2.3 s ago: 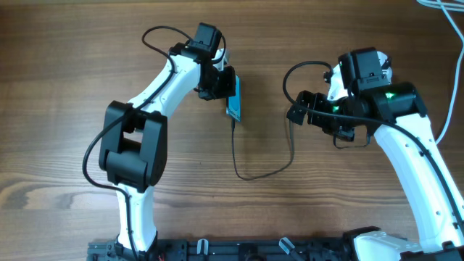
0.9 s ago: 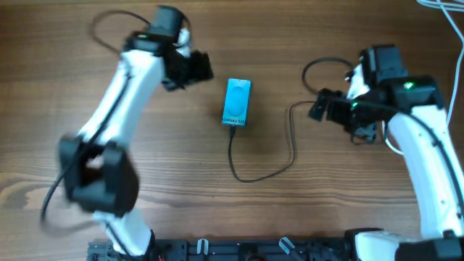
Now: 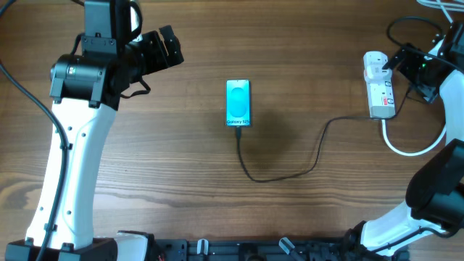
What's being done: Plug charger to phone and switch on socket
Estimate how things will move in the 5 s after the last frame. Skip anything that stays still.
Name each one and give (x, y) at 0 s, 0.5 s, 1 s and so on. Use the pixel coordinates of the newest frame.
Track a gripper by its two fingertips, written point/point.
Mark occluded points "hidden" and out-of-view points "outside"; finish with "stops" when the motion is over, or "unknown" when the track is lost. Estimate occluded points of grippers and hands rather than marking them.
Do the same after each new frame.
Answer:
robot's right gripper: (390, 61)/(417, 83) (447, 38)/outside (398, 85)/(423, 111) (433, 75)/(456, 105) (393, 80)/(414, 105) (392, 83)/(413, 108) (390, 84)/(411, 109) (393, 98)/(415, 124) (452, 97)/outside (395, 133)/(421, 162) (394, 134)/(425, 160)

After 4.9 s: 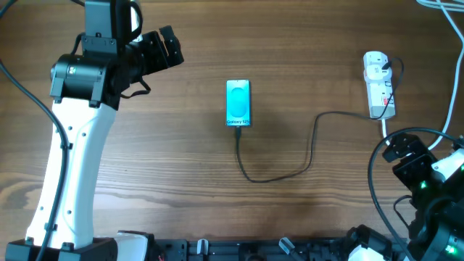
robot's left gripper: (139, 57)/(178, 44) (139, 57)/(178, 44) (139, 57)/(178, 44) (139, 57)/(178, 44) (139, 57)/(178, 44) (139, 57)/(178, 44) (139, 57)/(178, 44) (129, 89)/(169, 77) (136, 126)/(174, 127) (147, 138)/(183, 146) (135, 136)/(173, 140)
robot's right gripper: (397, 134)/(426, 163) (339, 122)/(376, 123) (330, 134)/(367, 129) (326, 136)/(364, 130) (331, 135)/(372, 131) stops

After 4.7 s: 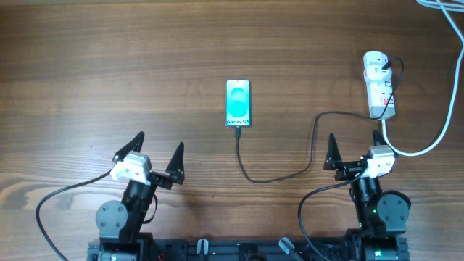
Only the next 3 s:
robot's left gripper: (144, 133)/(181, 143) (128, 138)/(166, 139) (122, 139)/(161, 139) stops

